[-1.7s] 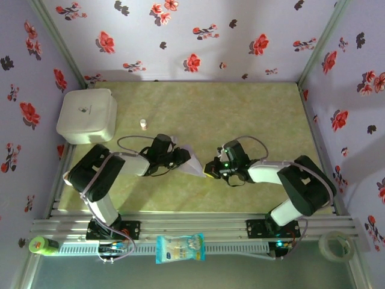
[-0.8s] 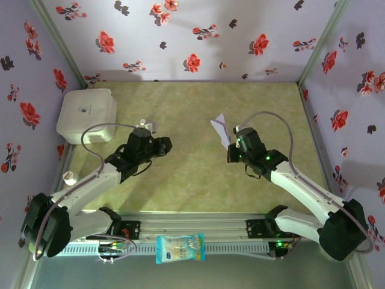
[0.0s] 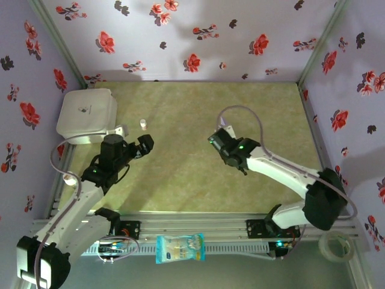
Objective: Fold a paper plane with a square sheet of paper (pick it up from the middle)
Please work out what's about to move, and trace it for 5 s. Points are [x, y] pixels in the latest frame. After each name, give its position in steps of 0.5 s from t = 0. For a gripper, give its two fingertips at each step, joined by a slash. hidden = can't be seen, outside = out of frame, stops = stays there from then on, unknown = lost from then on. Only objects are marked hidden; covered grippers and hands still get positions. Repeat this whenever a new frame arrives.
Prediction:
folded purple paper: [221, 129] [211, 144] [205, 152] [205, 153] [205, 156] [206, 159] stops
robot's left gripper: [132, 145]/[149, 137] [127, 147]/[144, 138] [140, 152]/[152, 144] [153, 153]/[160, 148] [175, 149]/[179, 146] [199, 147]/[200, 147] [199, 152]/[199, 152] stops
robot's right gripper: [235, 147]/[235, 147] [204, 167]/[207, 164] [212, 154]/[214, 154] [205, 163]/[207, 164] [202, 165]/[204, 167] [203, 167]/[204, 169] [207, 160]/[211, 164] [223, 161]/[228, 165] [218, 164]/[223, 168] [215, 163]/[219, 167] [215, 158]/[219, 162]

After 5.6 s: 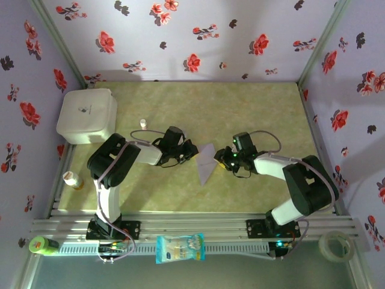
robot's right gripper: [216, 158]/[219, 162] [214, 159]/[217, 162] [211, 155]/[215, 158] [211, 152]/[214, 155] [211, 153]/[215, 155] [213, 157]/[214, 158] [214, 158]/[214, 158] [214, 158]/[215, 159] [214, 158]/[215, 159] [211, 153]/[215, 157] [210, 149]/[214, 152]

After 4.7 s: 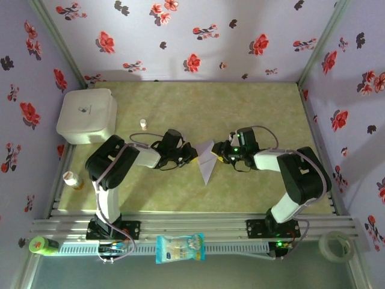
robot's left gripper: [198, 156]/[198, 156] [198, 156]/[198, 156] [198, 155]/[199, 154] [203, 157]/[204, 156] [204, 160]/[204, 160] [204, 160]/[204, 160] [198, 157]/[203, 156] [203, 167]/[210, 169] [201, 168]/[208, 172] [200, 168]/[205, 171] [201, 168]/[203, 170]
robot's right gripper: [211, 151]/[215, 154] [211, 152]/[213, 154] [216, 156]/[216, 156] [217, 158]/[217, 158] [217, 156]/[219, 159] [217, 155]/[219, 158] [217, 156]/[217, 156] [215, 155]/[215, 155] stops

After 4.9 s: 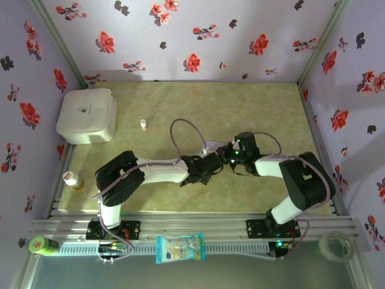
robot's left gripper: [200, 168]/[204, 170] [202, 169]/[202, 169] [205, 169]/[205, 169] [207, 169]/[207, 169] [212, 167]/[212, 167] [213, 168]/[213, 168] [213, 168]/[213, 168] stops
robot's right gripper: [214, 154]/[214, 154] [214, 153]/[214, 154] [222, 147]/[227, 152] [228, 147]/[232, 152] [223, 151]/[226, 155] [221, 153]/[222, 154] [218, 156]/[219, 156] [214, 155]/[214, 155] stops

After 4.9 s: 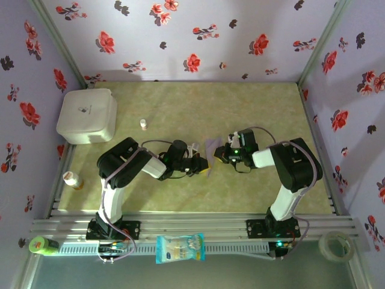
robot's left gripper: [210, 166]/[210, 166] [210, 167]/[210, 166] [210, 168]/[210, 168] [209, 171]/[210, 171] [208, 173]/[209, 173] [207, 175]/[208, 175] [206, 176]/[207, 176] [205, 179]/[206, 179] [201, 181]/[204, 181] [215, 158]/[216, 158] [215, 165]/[215, 165]

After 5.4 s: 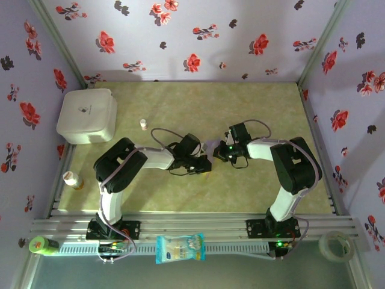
folded purple paper: [212, 154] [212, 154] [212, 154] [212, 154] [211, 154] [209, 158] stops
robot's left gripper: [211, 171]/[212, 170] [208, 177]/[209, 177] [204, 180]/[204, 180] [212, 162]/[212, 161] [210, 163]/[210, 163] [207, 168]/[207, 168] stops
robot's right gripper: [214, 156]/[214, 157] [214, 156]/[214, 157] [214, 157]/[214, 157] [214, 157]/[214, 157] [214, 156]/[214, 156] [220, 151]/[220, 152] [209, 157]/[209, 157] [209, 160]/[209, 160] [215, 154]/[215, 154] [219, 149]/[219, 150] [225, 143]/[226, 144]

